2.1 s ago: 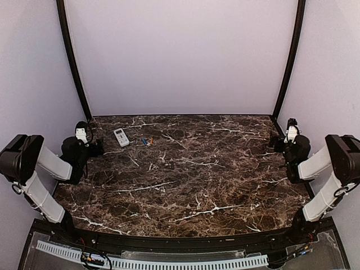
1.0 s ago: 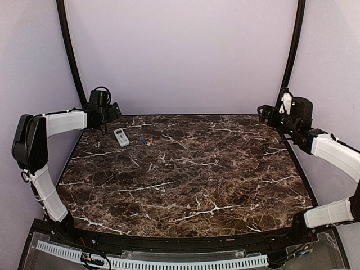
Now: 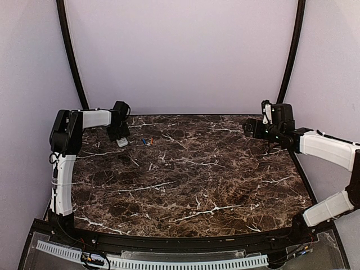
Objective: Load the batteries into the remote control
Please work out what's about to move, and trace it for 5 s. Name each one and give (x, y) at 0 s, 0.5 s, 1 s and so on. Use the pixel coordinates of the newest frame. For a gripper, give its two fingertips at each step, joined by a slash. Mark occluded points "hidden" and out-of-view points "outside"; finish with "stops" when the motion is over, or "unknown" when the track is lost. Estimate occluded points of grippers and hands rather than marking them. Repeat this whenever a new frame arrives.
white remote control: (120, 138) (123, 137) (153, 93) (164, 91) (170, 94) (169, 94) (178, 106) (182, 155) (188, 203) (187, 205) (189, 200)
robot's left gripper: (115, 139)/(125, 135) (118, 138)/(126, 134) (152, 86)/(159, 88) (168, 81)/(168, 91) (174, 83)/(174, 95) (174, 84)/(173, 95) (164, 83)/(168, 104) (112, 70)/(121, 85) (117, 88)/(132, 101) (117, 92)/(134, 106) (119, 96)/(138, 111)
robot's right gripper: (243, 125)/(262, 128) (244, 117)/(262, 120) (209, 101)/(217, 90) (172, 119)/(170, 102) (161, 118)/(159, 106) (160, 119)/(159, 108) (171, 122)/(174, 111) (188, 174)/(193, 164) (200, 209)/(199, 198) (200, 210)/(199, 200) (199, 213)/(197, 190)

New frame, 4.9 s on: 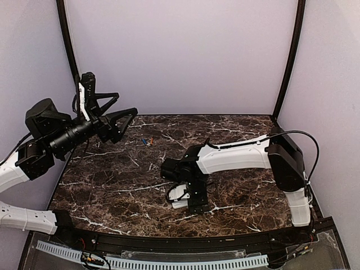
white remote control: (189, 200) (189, 199) (189, 199) (189, 199) (189, 199) (189, 199) (190, 199) (189, 153) (186, 141) (192, 141) (193, 142)
small white battery cover: hidden (195, 197) (195, 197) (195, 197) (195, 197) (195, 197) (196, 198) (194, 150) (191, 136) (196, 137) (198, 136)
robot's left gripper: (118, 95)/(136, 110) (128, 116)/(145, 134) (141, 171)/(150, 188) (147, 187)/(152, 205) (167, 190)/(171, 212) (181, 193)/(183, 212) (183, 197)/(184, 208) (183, 155)/(188, 168) (180, 141)/(187, 153) (177, 139)/(186, 161) (189, 145)/(191, 163)
robot's right gripper: (200, 213)/(198, 191) (192, 197)/(195, 172) (205, 172)/(220, 169) (208, 184)/(221, 184) (207, 187)/(221, 187) (208, 185)/(221, 184) (211, 180)/(224, 180) (205, 152)/(220, 154) (183, 140)/(190, 140) (188, 141)/(191, 139) (192, 143)/(193, 138)

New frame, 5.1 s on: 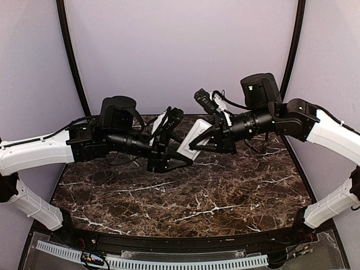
white remote control: (193, 142) (195, 145) (194, 141) (192, 134) (190, 132) (189, 132) (188, 134) (182, 142) (176, 152) (175, 155) (175, 157)
small white battery cover: (198, 136) (200, 139) (199, 135) (196, 128) (195, 125) (195, 125) (193, 128) (188, 140) (184, 166) (182, 180) (178, 184)
robot's left gripper: (191, 149)/(192, 163) (191, 156)/(191, 161) (190, 146)/(192, 150) (189, 141)/(191, 144) (189, 141)/(191, 144) (188, 141)/(190, 144) (187, 142)/(189, 145) (179, 149)/(182, 151) (173, 158)/(176, 161) (170, 163)/(173, 165) (172, 162)/(175, 165)
robot's right gripper: (190, 146)/(191, 141) (190, 151)/(191, 141) (213, 147)/(219, 112) (196, 139)/(203, 110) (192, 136)/(198, 113) (192, 134)/(196, 116) (191, 134)/(194, 118) (187, 145)/(191, 131) (190, 174)/(192, 162) (190, 179)/(193, 167) (192, 168)/(196, 149)

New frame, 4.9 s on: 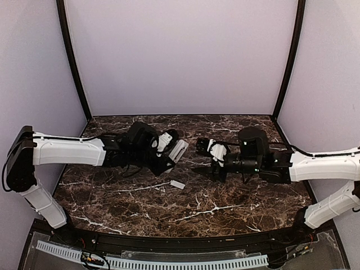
white remote control: (175, 156) (175, 164) (174, 170) (172, 174) (181, 189) (187, 209) stops
robot's left gripper: (171, 162)/(174, 165) (175, 168)/(176, 170) (171, 173)/(173, 176) (170, 175)/(172, 178) (162, 155)/(170, 166) (143, 140)/(156, 144) (141, 139)/(154, 142) (141, 135)/(155, 137) (146, 133)/(155, 134) (150, 139)/(156, 139) (152, 141)/(155, 141)
robot's right gripper: (192, 170)/(197, 154) (185, 176)/(176, 147) (186, 174)/(172, 155) (182, 172)/(173, 160) (189, 189)/(184, 176) (192, 216)/(190, 204) (188, 218)/(188, 204) (187, 214)/(187, 197) (189, 178)/(197, 160) (192, 183)/(201, 166) (193, 184)/(201, 167)

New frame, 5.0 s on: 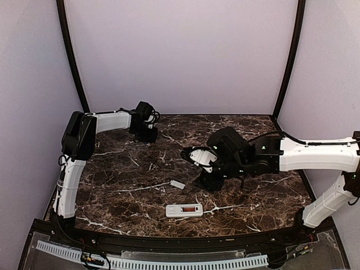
orange battery: hidden (154, 145) hidden (184, 188) (187, 207) hidden hidden hidden (189, 209) stops
robot's left gripper: (152, 141)/(155, 141) (156, 143)/(157, 143) (169, 153)/(170, 154) (190, 195)/(190, 196) (191, 205)/(192, 206) (191, 207)/(191, 208) (191, 205)/(192, 211) (186, 183)/(188, 190) (142, 150)/(156, 157) (131, 151)/(148, 156) (131, 153)/(147, 157)
robot's right gripper: (193, 184)/(201, 167) (196, 178)/(205, 161) (208, 167)/(219, 150) (214, 165)/(227, 149) (217, 168)/(230, 151) (217, 169)/(229, 152) (217, 169)/(229, 152) (218, 166)/(232, 147) (185, 189)/(188, 172) (189, 207)/(189, 194) (188, 211)/(188, 203)

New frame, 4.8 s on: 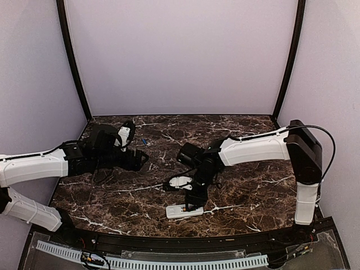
robot's left gripper: (131, 152)/(147, 157) (132, 153)/(148, 158) (137, 147)/(152, 151) (137, 147)/(152, 150) (135, 146)/(150, 148) (135, 145)/(150, 147) (136, 145)/(150, 148) (133, 138)/(149, 136) (140, 128)/(153, 133) (146, 123)/(146, 137) (146, 133)/(142, 146)
robot's right gripper: (188, 211)/(188, 200) (187, 212)/(187, 202) (186, 207)/(187, 198) (187, 208)/(188, 199) (191, 208)/(191, 202) (189, 210)/(189, 199) (189, 210)/(190, 198) (181, 188)/(188, 166) (196, 169)/(211, 152) (193, 171)/(207, 154) (191, 175)/(204, 159)

